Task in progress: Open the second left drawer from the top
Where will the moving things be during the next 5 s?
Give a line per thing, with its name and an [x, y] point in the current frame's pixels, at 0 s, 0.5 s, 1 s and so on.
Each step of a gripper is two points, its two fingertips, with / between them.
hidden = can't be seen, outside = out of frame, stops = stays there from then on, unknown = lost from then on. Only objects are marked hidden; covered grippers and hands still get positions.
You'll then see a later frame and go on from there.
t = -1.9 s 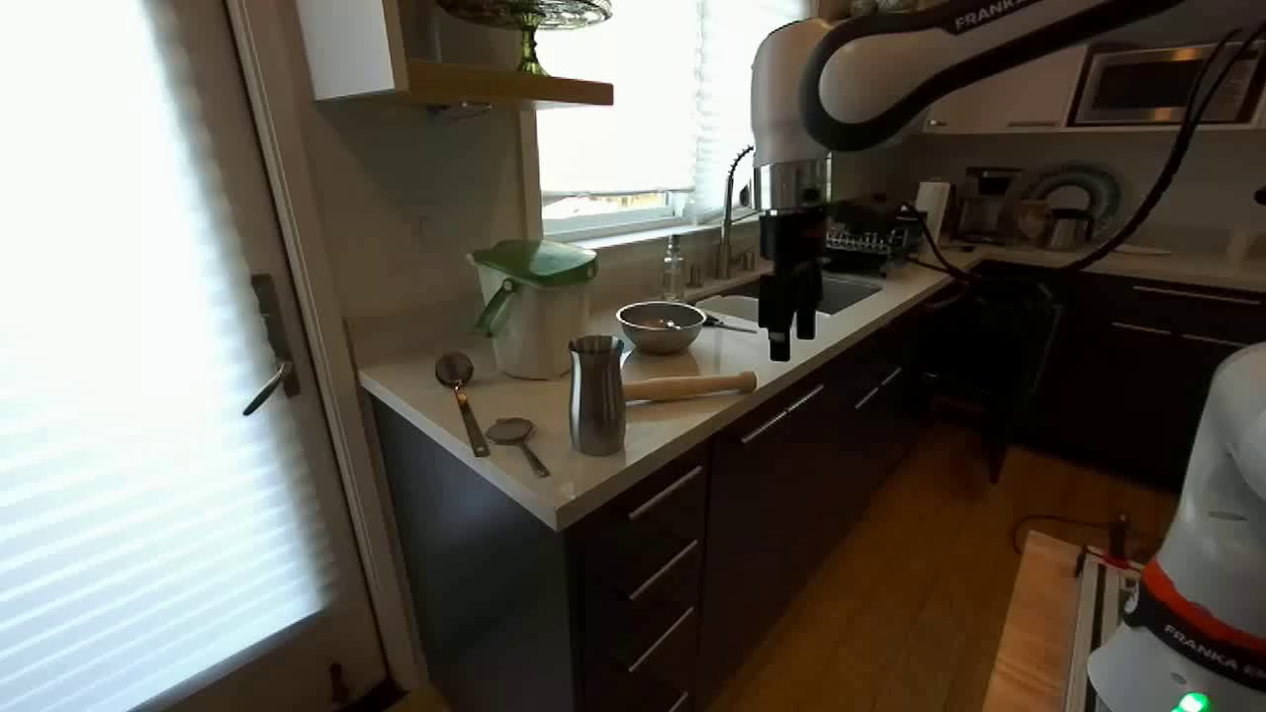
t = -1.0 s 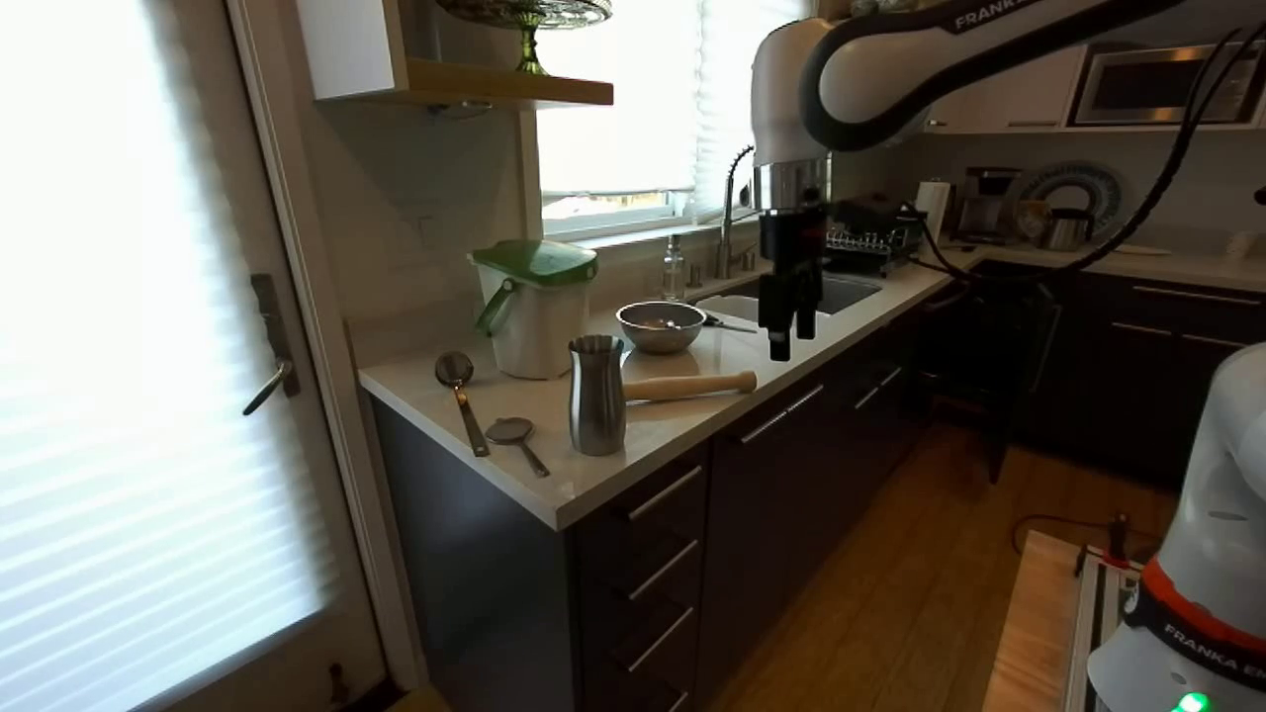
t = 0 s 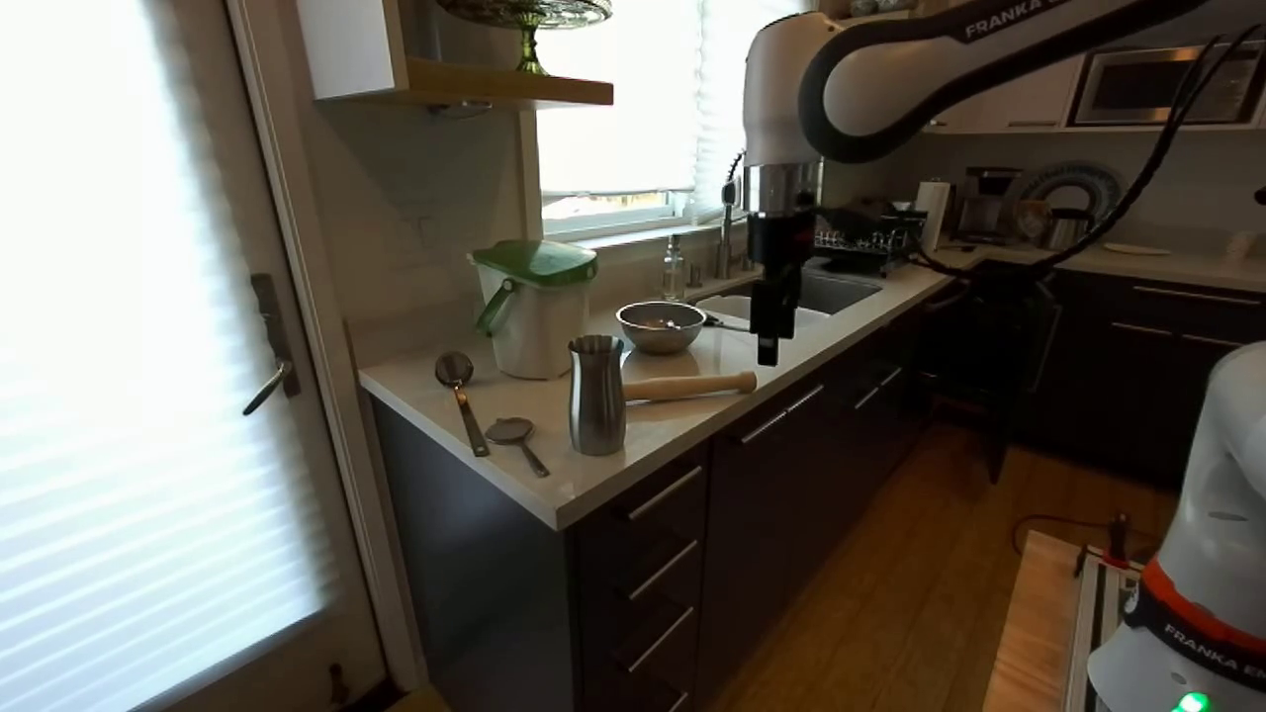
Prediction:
gripper: [784, 338]/[769, 363] [730, 397]/[733, 442] [716, 459]/[744, 514] [707, 486]/[746, 539] [706, 485]/[744, 538] [705, 493]/[746, 544] [700, 507]/[740, 553] [686, 539]/[727, 582] [678, 539]/[715, 584] [679, 551]/[717, 596] [679, 551]/[717, 595]

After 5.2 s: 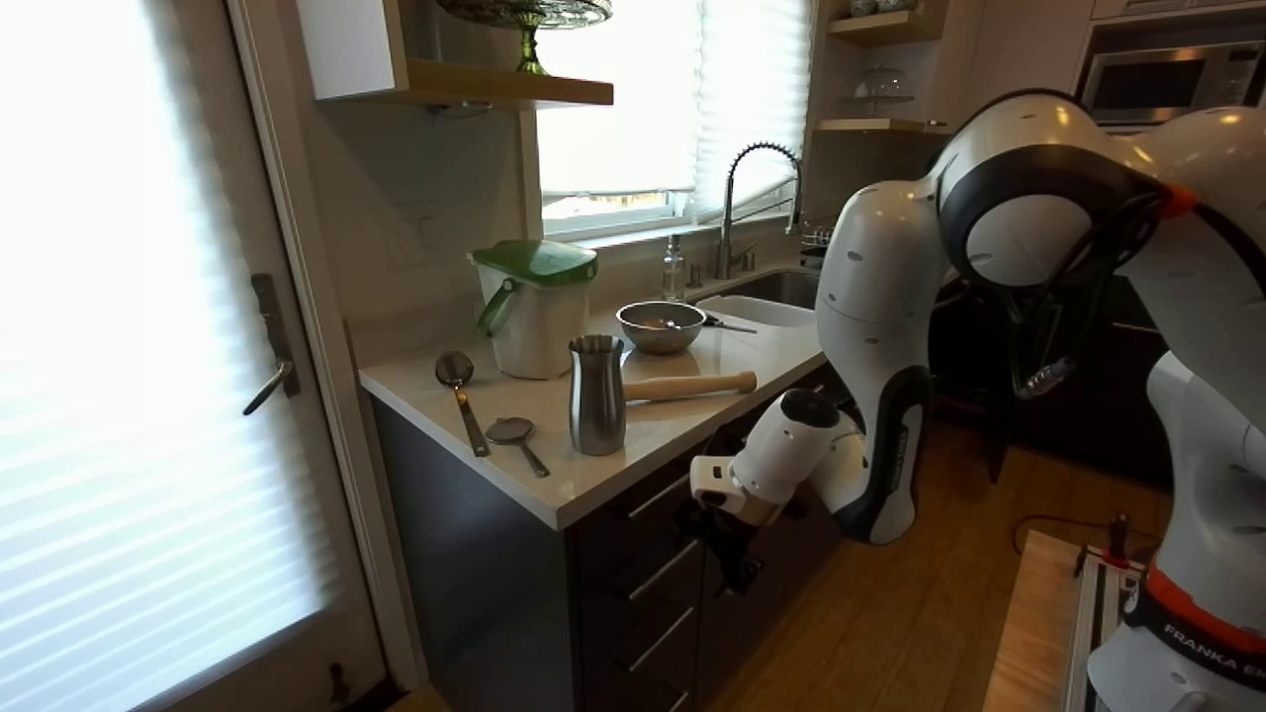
wooden drawer with dark front and metal handle: [574, 526] [574, 526] [574, 526] [574, 526] [574, 526] [574, 526] [574, 526] [574, 526] [579, 531] [602, 549] [636, 573]
gripper: [678, 551]/[716, 595] [675, 553]/[709, 598] [674, 559]/[706, 604] [672, 560]/[704, 606] [665, 548]/[694, 593] [660, 565]/[691, 609] [656, 570]/[669, 588] [657, 572]/[663, 580] [666, 579]/[673, 588] [699, 603]/[707, 612] [769, 650]/[782, 663]

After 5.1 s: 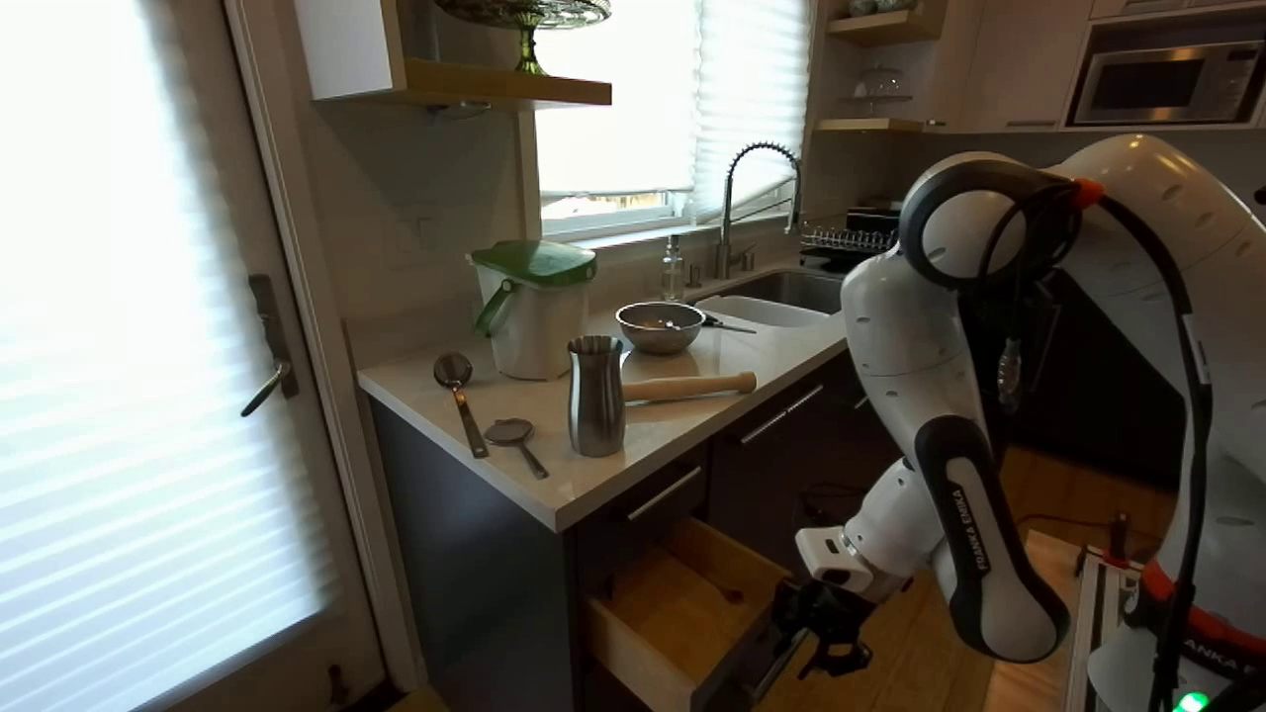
gripper: [777, 656]/[798, 676] [775, 679]/outside [774, 683]/outside [771, 676]/outside [768, 659]/[824, 705] [775, 655]/[827, 704] [762, 648]/[811, 701] [742, 650]/[787, 710] [718, 652]/outside [734, 620]/[759, 690] [737, 625]/[761, 695]

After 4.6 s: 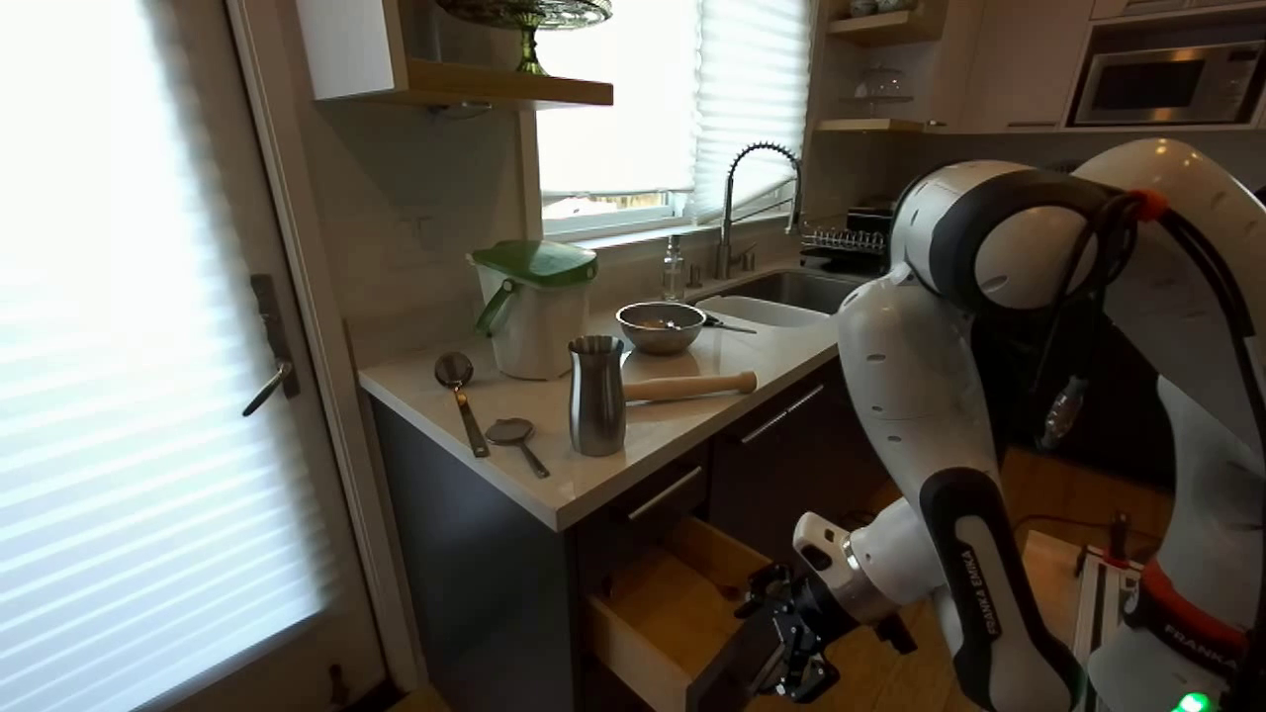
wooden drawer with dark front and metal handle: [641, 576] [641, 576] [641, 576] [641, 576] [641, 576] [641, 576] [641, 576] [641, 576] [642, 577] [651, 583] [666, 592]
gripper: [737, 621]/[761, 691] [737, 625]/[761, 695] [731, 625]/[754, 695] [723, 602]/[741, 662] [735, 584]/[734, 623] [741, 589]/[724, 612] [739, 596]/[711, 614] [738, 600]/[706, 618] [740, 608]/[706, 629] [747, 630]/[712, 656] [764, 651]/[729, 680]

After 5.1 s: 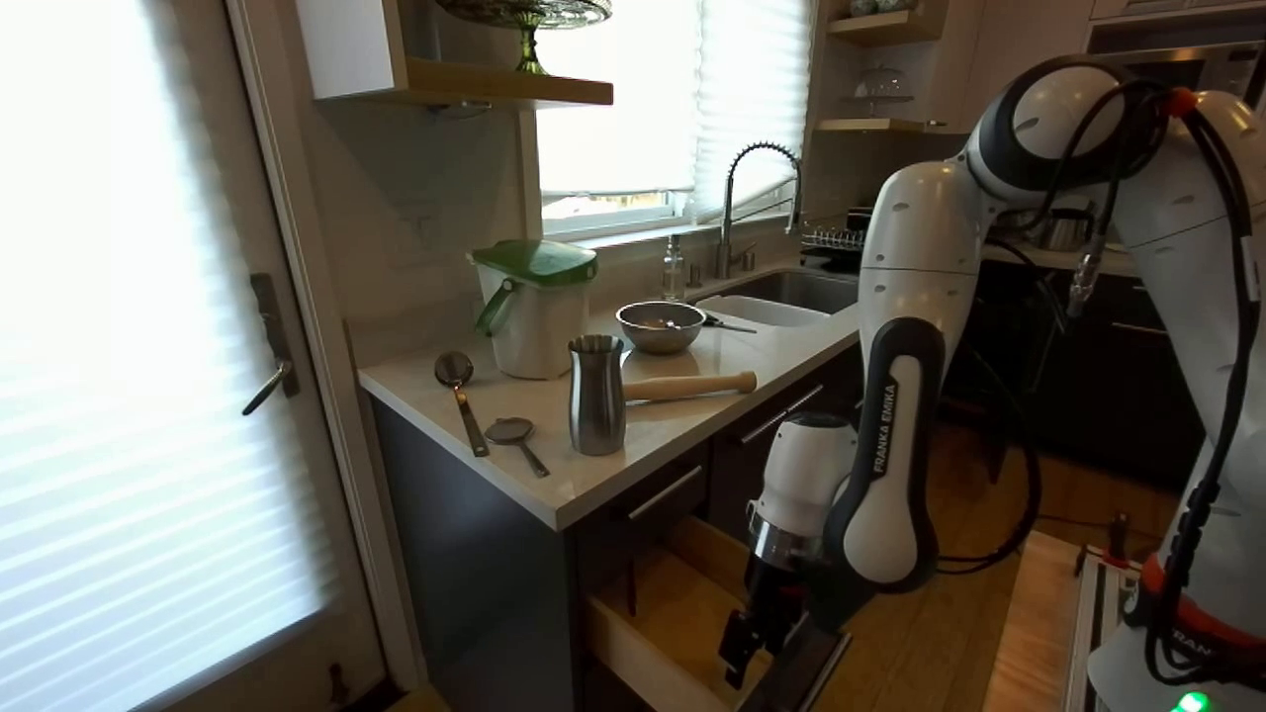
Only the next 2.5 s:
wooden drawer with dark front and metal handle: [671, 595] [685, 605] [696, 611] [706, 618] stops
gripper: [768, 653]/[733, 683] [790, 667]/[756, 699] [812, 672]/[781, 708] [824, 677]/outside [817, 611]/[786, 642] [792, 508]/[762, 537]

